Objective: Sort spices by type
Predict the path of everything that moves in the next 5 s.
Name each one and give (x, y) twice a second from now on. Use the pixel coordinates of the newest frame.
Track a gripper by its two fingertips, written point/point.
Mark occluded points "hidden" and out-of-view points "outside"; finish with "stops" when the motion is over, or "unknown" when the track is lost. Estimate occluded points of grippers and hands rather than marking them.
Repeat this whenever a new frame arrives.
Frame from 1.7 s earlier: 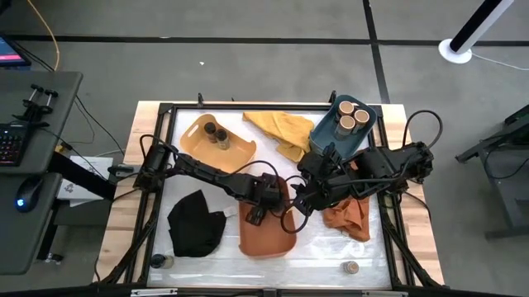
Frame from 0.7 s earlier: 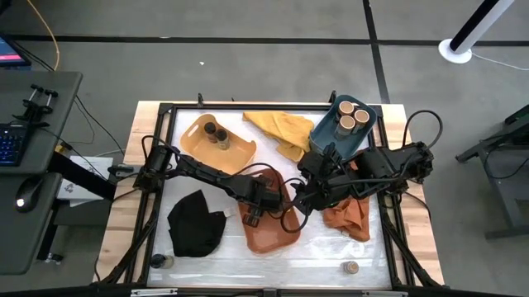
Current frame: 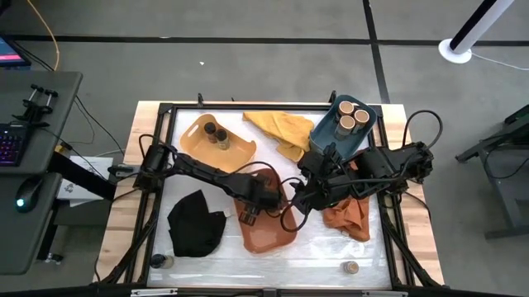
small clear spice jar: hidden hidden (251, 130) (261, 129) (264, 130) (265, 130) (265, 130) (266, 133) (267, 134) hidden hidden
robot's left gripper: (262, 197)/(259, 205) (261, 171)/(259, 179) (252, 124)/(254, 133) (259, 123)/(262, 133) (266, 128)/(268, 138) (264, 127)/(266, 138) (266, 126)/(268, 136) (269, 132)/(271, 143) (262, 127)/(263, 142) (220, 135)/(224, 148) (209, 161)/(209, 170)
robot's right gripper: (291, 183)/(301, 169) (289, 177)/(300, 164) (282, 144)/(296, 142) (259, 137)/(273, 134) (256, 138)/(269, 135) (260, 136)/(274, 132) (256, 134)/(270, 130) (257, 135)/(268, 132) (264, 136)/(274, 133) (268, 174)/(274, 165) (265, 202)/(264, 192)

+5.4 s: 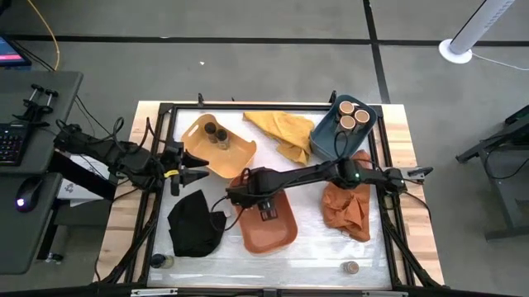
robot's right gripper: (265, 200)/(263, 191) (263, 200)/(261, 186) (270, 198)/(268, 183) (281, 218)/(284, 201) (346, 276)/(361, 266) (345, 270)/(362, 267) (344, 270)/(359, 268) (351, 277)/(361, 273) (272, 208)/(278, 201) (268, 211)/(267, 201) (269, 211)/(267, 200)

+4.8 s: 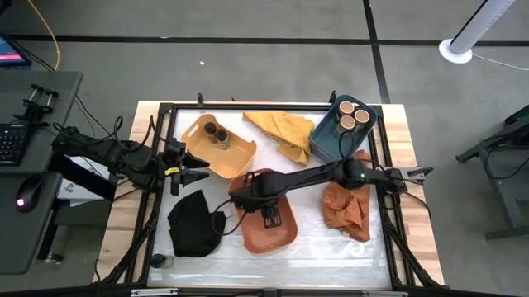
robot's left gripper: (209, 165)/(209, 174) (209, 165)/(209, 174) (209, 165)/(209, 174) (209, 165)/(209, 175) (208, 166)/(207, 176) (173, 221)/(167, 233) (156, 257)/(148, 270) (160, 256)/(155, 269) (161, 242)/(158, 256) (161, 241)/(161, 254) (164, 230)/(173, 237)
robot's right gripper: (269, 211)/(267, 200) (268, 209)/(267, 198) (270, 209)/(271, 198) (272, 211)/(273, 197) (266, 204)/(268, 190) (269, 175)/(275, 159) (271, 174)/(277, 158) (270, 172)/(276, 157) stops

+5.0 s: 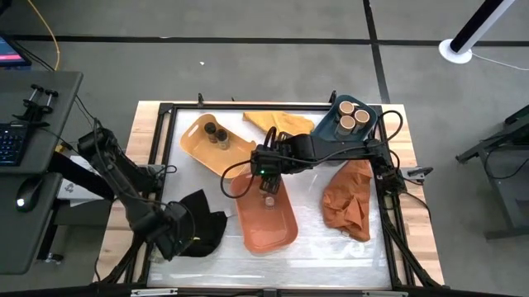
robot's left gripper: (164, 230)/(173, 237) (161, 228)/(171, 233) (158, 237)/(169, 241) (161, 235)/(169, 240) (170, 231)/(174, 233) (171, 221)/(173, 223) (166, 227)/(176, 237) (160, 230)/(175, 240) (165, 239)/(178, 249) (168, 234)/(174, 240) (186, 188)/(189, 196)
robot's right gripper: (266, 171)/(272, 156) (265, 171)/(271, 156) (265, 170)/(271, 155) (264, 165)/(272, 151) (259, 165)/(267, 150) (255, 165)/(263, 151) (256, 165)/(263, 150) (256, 165)/(263, 150) (256, 165)/(263, 150) (258, 165)/(265, 149) (251, 162)/(259, 148)

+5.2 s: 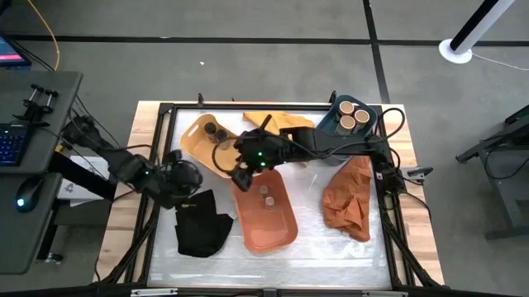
robot's left gripper: (198, 173)/(200, 183) (225, 149)/(226, 159) (232, 142)/(234, 153) (236, 141)/(239, 155) (220, 141)/(223, 159) (197, 145)/(201, 159) (201, 144)/(206, 157) (202, 140)/(207, 147) (224, 151)/(224, 151) (229, 148)/(229, 148) (236, 154)/(236, 154)
robot's right gripper: (230, 172)/(238, 160) (221, 155)/(234, 152) (218, 153)/(230, 149) (223, 149)/(233, 145) (231, 143)/(241, 138) (230, 140)/(239, 135) (237, 150)/(246, 145) (237, 155)/(245, 148) stops

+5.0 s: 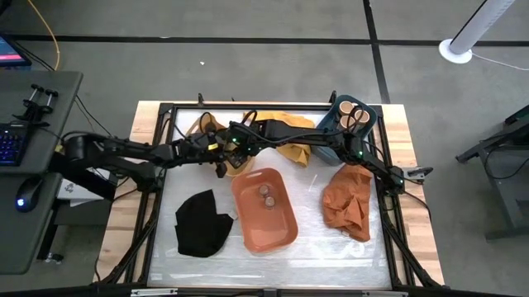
robot's left gripper: (236, 154)/(236, 154) (237, 153)/(237, 153) (235, 148)/(235, 148) (220, 126)/(220, 126) (210, 135)/(210, 135) (212, 147)/(212, 147) (209, 170)/(209, 170) (212, 171)/(212, 171) stops
robot's right gripper: (237, 156)/(245, 150) (235, 156)/(245, 147) (235, 150)/(246, 140) (235, 144)/(245, 135) (245, 152)/(245, 152) (241, 154)/(241, 154) (221, 130)/(221, 130) (245, 119)/(245, 119) (325, 132)/(325, 132) (292, 141)/(292, 141) (245, 151)/(245, 151)

